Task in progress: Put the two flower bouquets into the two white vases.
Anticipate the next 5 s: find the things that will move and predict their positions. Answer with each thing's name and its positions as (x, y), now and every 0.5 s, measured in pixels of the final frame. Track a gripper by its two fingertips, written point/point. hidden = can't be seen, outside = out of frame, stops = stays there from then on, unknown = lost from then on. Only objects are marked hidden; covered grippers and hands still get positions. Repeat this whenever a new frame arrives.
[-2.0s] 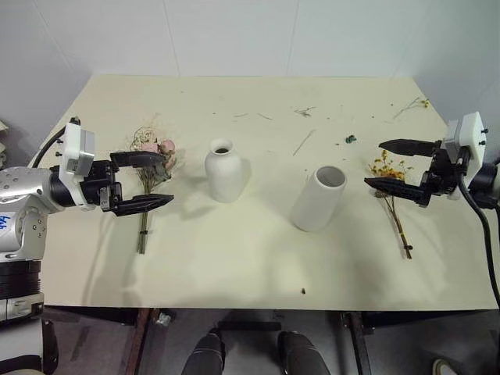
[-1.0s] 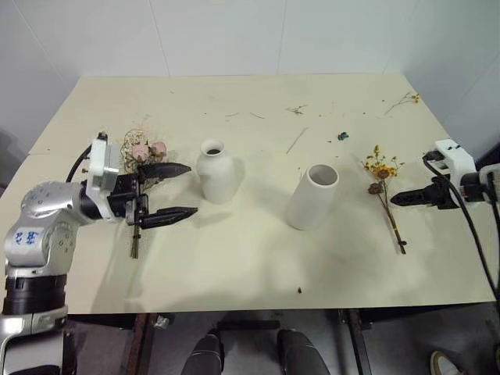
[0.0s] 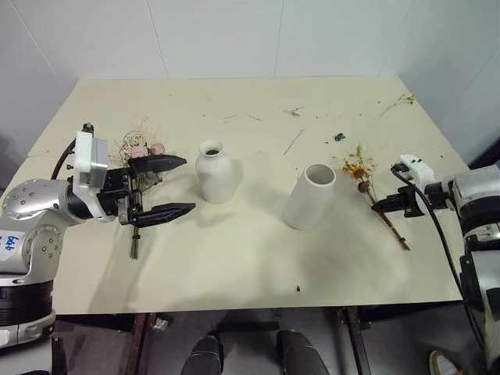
yellow and orange flower bouquet: (370, 193) (428, 33) (367, 74) (381, 56) (348, 80) (315, 103) (296, 116) stops
left gripper: (187, 161)/(196, 205) (190, 150)/(199, 189) (204, 146)/(212, 185) (199, 140)/(209, 180) (196, 137)/(207, 176) (192, 134)/(205, 173) (183, 135)/(196, 174) stops
right gripper: (374, 205)/(371, 208) (405, 57)/(401, 62) (342, 119)/(337, 123) (355, 95)/(351, 100) (353, 109)/(342, 119) (350, 122)/(333, 137) (353, 134)/(334, 153) (351, 131)/(339, 152) (326, 128)/(323, 140) (305, 133)/(298, 146) (295, 137)/(292, 141)

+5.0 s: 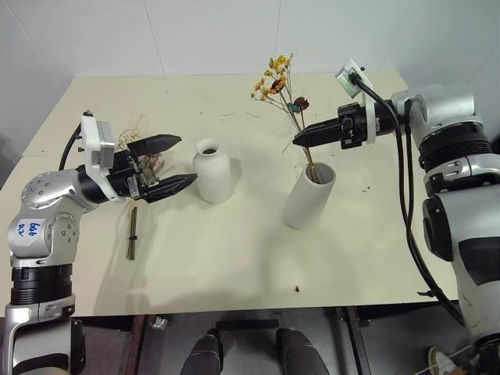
yellow and orange flower bouquet: (295, 113) (329, 84) (370, 66) (369, 84) (350, 119) (327, 152) (326, 148) (329, 148) stops
pink rose bouquet: (137, 180) (139, 180) (139, 180) (138, 180) (138, 180) (138, 180) (138, 180) (138, 179) (136, 178) (141, 152) (117, 6)
left gripper: (181, 138)/(198, 176) (188, 130)/(202, 168) (198, 127)/(209, 166) (201, 126)/(212, 164) (197, 127)/(209, 164) (158, 141)/(175, 172) (118, 185)/(135, 200) (134, 220)/(141, 223) (132, 222)/(137, 225) (127, 197)/(130, 199) (152, 86)/(155, 89)
right gripper: (295, 137)/(292, 141) (323, 121)/(320, 124) (344, 103)/(340, 107) (340, 120)/(336, 124) (345, 127)/(332, 142) (374, 128)/(354, 162) (384, 137)/(376, 177) (368, 142)/(364, 184) (362, 142)/(358, 187) (361, 145)/(356, 188) (362, 147)/(355, 187)

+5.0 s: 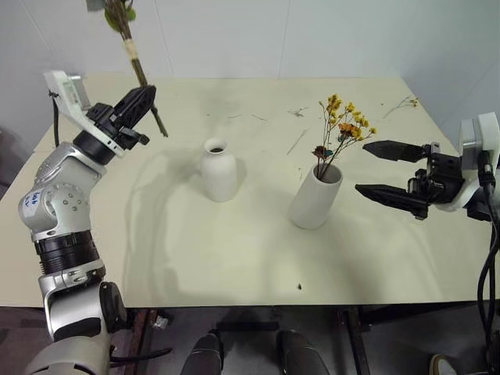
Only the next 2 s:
pink rose bouquet: (117, 6) (170, 6) (177, 30) (195, 43) (205, 95)
left gripper: (152, 86)/(155, 89) (199, 84)/(202, 87) (209, 110)/(212, 113) (218, 120)/(221, 123) (202, 123)/(221, 143)
right gripper: (362, 147)/(355, 187) (369, 151)/(361, 193) (377, 149)/(366, 190) (377, 147)/(364, 187) (372, 146)/(359, 185)

